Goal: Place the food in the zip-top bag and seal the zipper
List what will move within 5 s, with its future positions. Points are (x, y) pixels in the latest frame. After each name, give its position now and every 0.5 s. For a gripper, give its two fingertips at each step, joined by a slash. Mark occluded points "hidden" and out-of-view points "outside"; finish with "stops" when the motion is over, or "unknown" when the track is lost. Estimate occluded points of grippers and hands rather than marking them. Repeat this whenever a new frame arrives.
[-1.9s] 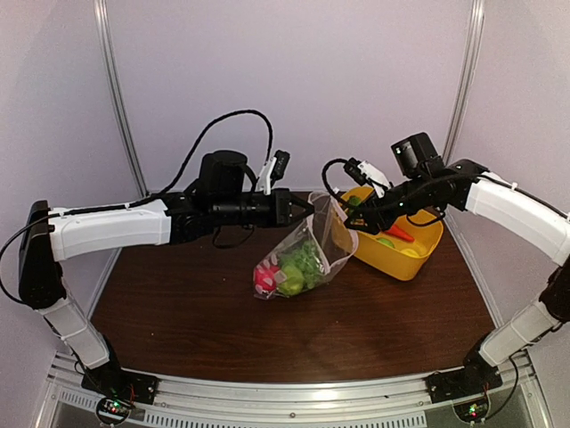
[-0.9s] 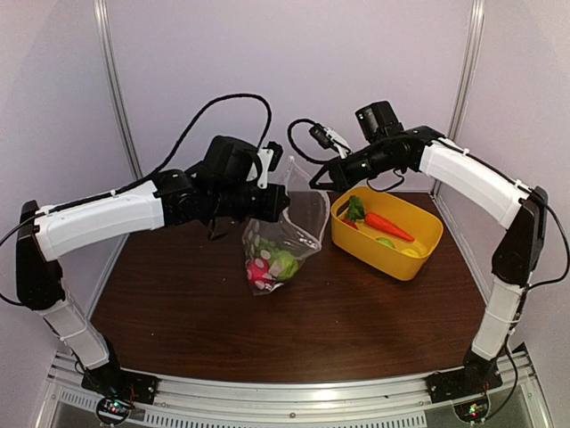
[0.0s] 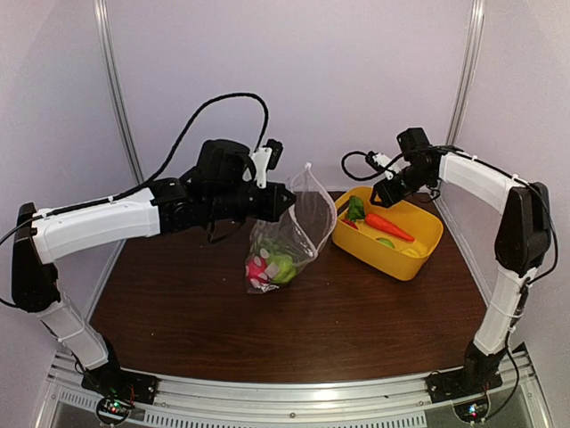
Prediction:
clear zip-top bag: (290, 233) (292, 234) (293, 235) (293, 236) (294, 237) (295, 237) (295, 238) (297, 238) (299, 240) (301, 242) (303, 244)
orange carrot with green leaves: (379, 221) (379, 221) (379, 221) (379, 221) (381, 214) (383, 190) (374, 163) (347, 153) (333, 165) (324, 185) (316, 203)
pinkish-red round fruit: (258, 270) (257, 269) (256, 269) (256, 268) (256, 268) (256, 268) (257, 268) (258, 268) (264, 273) (272, 278) (276, 281)
bumpy green round fruit: (281, 268) (280, 270) (280, 271) (279, 271) (279, 272) (280, 272) (280, 272) (280, 272) (286, 273) (294, 275) (299, 277)
leafy green vegetable: (270, 252) (272, 253) (273, 253) (274, 254) (275, 255) (275, 255) (277, 255) (279, 255) (285, 256) (291, 258) (295, 259)
robot's left gripper: (294, 199)/(294, 199) (298, 205)/(298, 205) (299, 206)/(300, 206) (300, 207)/(300, 207) (301, 210)/(301, 210) (302, 208)/(303, 208) (303, 208)/(303, 208) (305, 205)/(306, 205) (308, 199)/(308, 199) (295, 191)/(295, 191) (287, 195)/(288, 194)
robot's right gripper: (371, 202)/(382, 195) (379, 220)/(386, 212) (376, 222)/(383, 214) (375, 225)/(383, 216) (378, 226)/(385, 219) (383, 199)/(391, 193) (375, 163)/(381, 160) (348, 153)/(350, 152) (326, 157)/(327, 156) (316, 186)/(320, 183) (315, 198)/(324, 196)

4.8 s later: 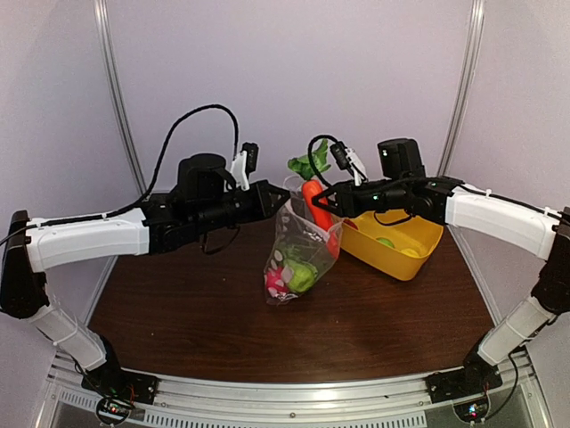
clear zip-top bag: (303, 243) (302, 245) (304, 251) (307, 259) (309, 252) (311, 248) (309, 223) (298, 226) stops
orange carrot with green leaves: (317, 198) (314, 212) (316, 217) (318, 228) (313, 235) (311, 242) (305, 233) (296, 246) stops
pinkish-red round fruit: (277, 282) (275, 281) (280, 282) (284, 285) (283, 284) (283, 284) (289, 273) (280, 277) stops
bumpy green round fruit: (299, 276) (298, 278) (303, 280) (307, 284) (307, 285) (306, 284) (307, 265) (295, 267) stops
leafy green vegetable: (296, 259) (295, 259) (298, 263) (302, 268) (303, 268) (302, 267) (297, 250) (286, 254) stops
robot's left gripper: (287, 194)/(288, 194) (287, 196)/(287, 196) (283, 200)/(283, 200) (284, 201)/(284, 201) (286, 200)/(286, 200) (286, 199)/(286, 199) (285, 157)/(286, 157) (276, 182)/(276, 182) stops
robot's right gripper: (314, 201)/(322, 199) (308, 213)/(317, 212) (311, 223)/(319, 220) (316, 231)/(322, 227) (323, 215)/(333, 204) (338, 224)/(344, 219) (332, 160)/(332, 160) (362, 165)/(372, 160) (408, 232)/(414, 226) (393, 267)/(395, 260) (397, 228)/(399, 224)

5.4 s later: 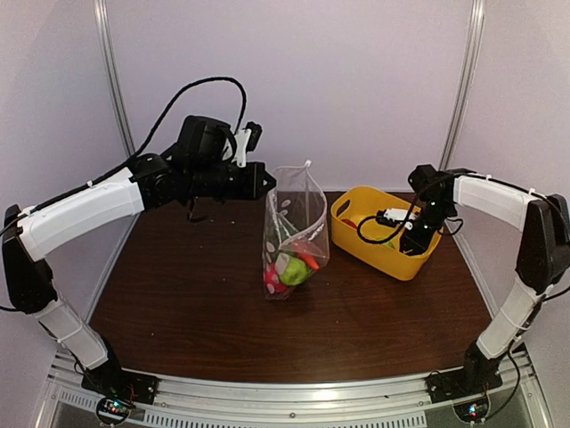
clear zip-top bag: (294, 229) (294, 229) (294, 229) (296, 231) (297, 233) (298, 233) (302, 237) stops
orange carrot with green leaves: (295, 251) (295, 251) (295, 251) (298, 251) (299, 251) (301, 251) (304, 251) stops
green apple: (384, 249) (371, 266) (368, 263) (367, 262) (367, 260) (371, 212) (334, 197) (318, 203) (300, 233) (292, 230) (294, 229)
yellow lemon: (409, 259) (385, 287) stops
yellow plastic basket: (387, 233) (387, 256) stops
robot's left gripper: (273, 183)/(274, 183) (274, 184)/(274, 184) (274, 184)/(274, 184) (275, 190)/(276, 190) (276, 191)/(276, 191) (278, 191)/(278, 191) (285, 197)/(286, 197) stops
robot's right gripper: (401, 256)/(404, 250) (383, 291)/(384, 283) (378, 252)/(386, 236) (367, 263)/(376, 250) (365, 262)/(374, 252) (379, 212)/(388, 198) (338, 199)/(340, 180) (318, 211)/(327, 192) (326, 200)/(341, 180) (331, 211)/(343, 198) (322, 212)/(334, 203)

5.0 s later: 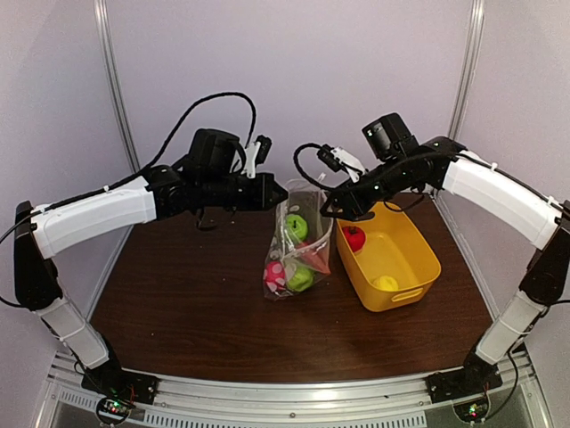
clear zip-top bag: (299, 238) (300, 208) (303, 229) (303, 230) (304, 230) (305, 231) (306, 231) (306, 231) (307, 232) (306, 233) (287, 234)
orange carrot with green leaves: (306, 253) (305, 225) (310, 243) (311, 244) (312, 244) (313, 244) (313, 244) (313, 244) (314, 245) (311, 247) (289, 249)
green apple: (294, 229) (295, 209) (301, 226) (302, 226) (303, 227) (305, 227) (305, 227) (305, 227) (305, 228) (303, 227) (287, 228)
red tomato: (353, 238) (353, 238) (353, 238) (353, 238) (354, 238) (356, 238) (365, 219) (361, 190) (323, 194) (310, 232) (289, 237)
pinkish-red round fruit: (276, 276) (288, 262) (286, 272) (286, 272) (286, 272) (287, 272) (287, 272) (287, 272) (287, 272) (283, 271) (257, 268)
bumpy green round fruit: (298, 276) (302, 249) (304, 267) (304, 268) (305, 269) (306, 270) (306, 270) (306, 270) (307, 270) (304, 271) (275, 269)
leafy green vegetable: (290, 261) (290, 234) (295, 253) (295, 254) (297, 255) (297, 256) (297, 256) (297, 256) (298, 256) (295, 256) (272, 252)
robot's left gripper: (286, 196)/(286, 196) (277, 159)/(277, 159) (284, 190)/(284, 190) (284, 192)/(284, 192) (286, 196)/(286, 196) (288, 195)/(288, 195) (289, 195)/(290, 195) (290, 195)/(291, 195) (292, 195)/(292, 195) (292, 195)/(292, 195) (286, 192)/(287, 192)
robot's right gripper: (322, 213)/(333, 204) (312, 166)/(313, 166) (316, 188)/(329, 178) (365, 207)/(383, 198) (350, 237)/(368, 229) (345, 236)/(359, 231) (357, 220)/(371, 213) (355, 188)/(365, 177) (318, 191)/(325, 175) (315, 200)/(328, 180) (352, 169)/(367, 152)

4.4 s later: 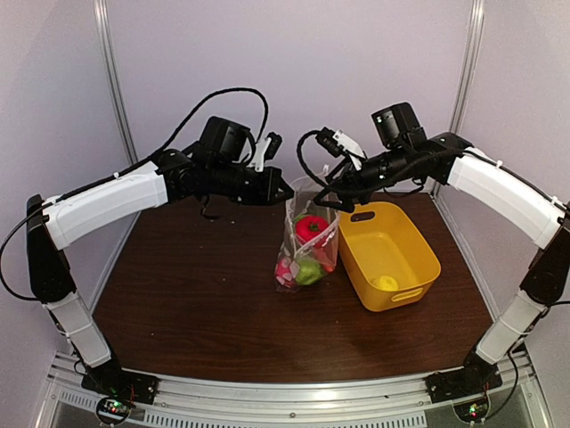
clear zip-top bag: (308, 233) (289, 234) (270, 235) (273, 241) stops
orange carrot with green leaves: (314, 247) (292, 249) (270, 251) stops
green apple: (305, 227) (289, 228) (273, 228) (273, 232) stops
red tomato: (313, 231) (291, 237) (270, 242) (273, 247) stops
yellow lemon: (385, 287) (385, 287) (385, 287) (385, 287) (385, 287) (384, 287) (383, 277) (377, 251) (347, 209) (310, 215) (308, 216)
pinkish-red round fruit: (287, 272) (260, 268) (234, 265) stops
bumpy green round fruit: (307, 271) (279, 269) (251, 267) (253, 270) stops
leafy green vegetable: (298, 257) (275, 252) (252, 248) stops
robot's left gripper: (292, 195)/(292, 195) (288, 194)/(289, 194) (278, 183)/(278, 183) (282, 194)/(283, 194) (282, 197)/(283, 197) stops
robot's right gripper: (315, 201)/(328, 181) (347, 170)/(362, 152) (383, 227)/(397, 215) (388, 271)/(400, 258) (386, 282)/(397, 270) (382, 290)/(390, 279) (382, 292)/(390, 284) (386, 251)/(395, 241) (355, 217)/(357, 199) (315, 223)/(319, 206) (310, 224)/(319, 209)

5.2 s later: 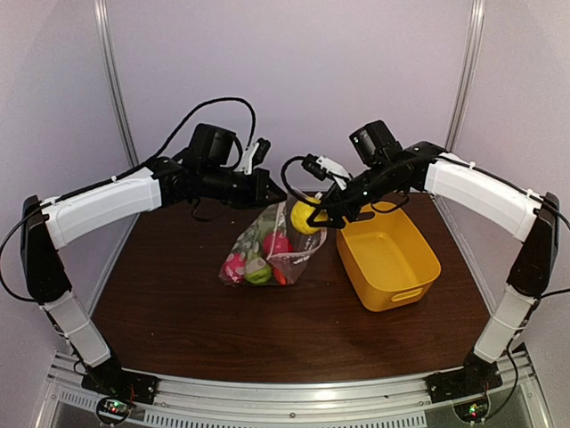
clear zip-top bag: (276, 244) (278, 240) (278, 240) (279, 240) (282, 237) (294, 234) (293, 235) (293, 235) (295, 235) (298, 235) (301, 235)
orange carrot with green leaves: (269, 255) (270, 253) (270, 253) (271, 252) (279, 253) (313, 273) stops
green apple: (270, 232) (271, 229) (271, 229) (271, 228) (278, 228) (320, 243) stops
red tomato: (277, 246) (277, 244) (277, 244) (277, 243) (279, 242) (308, 252) stops
yellow lemon: (308, 216) (286, 261) (286, 261) (285, 261) (284, 260) (294, 260) (293, 261) (292, 261) (294, 262) (297, 261) (300, 259)
pinkish-red round fruit: (236, 267) (236, 267) (236, 267) (237, 268) (246, 271) (284, 284) stops
bumpy green round fruit: (257, 270) (258, 270) (258, 270) (259, 270) (263, 271) (288, 279) stops
leafy green vegetable: (251, 247) (251, 247) (251, 247) (252, 247) (261, 253) (304, 280) stops
robot's left gripper: (285, 198)/(286, 198) (287, 195)/(287, 195) (288, 196)/(288, 195) (289, 198)/(289, 198) (287, 182)/(287, 182) (248, 201)/(266, 206) (240, 244)/(252, 257) (254, 233)/(264, 243) (263, 236)/(271, 245) (265, 239)/(268, 241) (266, 228)/(268, 231)
robot's right gripper: (309, 223)/(319, 208) (309, 202)/(324, 182) (333, 234)/(346, 220) (321, 228)/(331, 222) (313, 197)/(313, 197) (307, 201)/(307, 201) (306, 198)/(306, 198) (308, 196)/(308, 196) (311, 196)/(311, 196) (321, 189)/(323, 190) (353, 191)/(356, 182)

